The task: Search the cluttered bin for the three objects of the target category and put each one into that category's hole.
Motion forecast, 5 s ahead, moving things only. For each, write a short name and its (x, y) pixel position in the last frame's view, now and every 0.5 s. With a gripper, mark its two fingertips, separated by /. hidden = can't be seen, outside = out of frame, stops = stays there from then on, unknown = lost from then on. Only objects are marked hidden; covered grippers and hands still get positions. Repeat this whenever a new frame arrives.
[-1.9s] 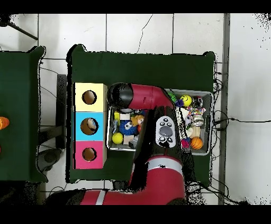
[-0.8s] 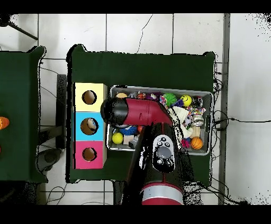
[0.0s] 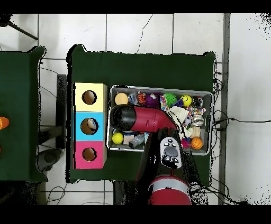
gripper: (132, 117)/(133, 117) (128, 118)/(136, 118) (129, 119)/(137, 118) (129, 119)/(137, 118) (129, 115)/(136, 115) (128, 114)/(136, 113) (130, 113)/(138, 112) (133, 114)/(141, 114) (128, 116)/(137, 116) (133, 105)/(142, 105) (137, 107)/(146, 107)

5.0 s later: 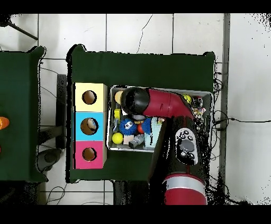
gripper: (137, 108)/(146, 108) (132, 110)/(141, 109) (129, 107)/(137, 106) (129, 107)/(137, 106) (129, 107)/(137, 106) (131, 96)/(139, 95) (135, 92)/(143, 92) (135, 99)/(143, 99) (127, 99)/(136, 98) stops

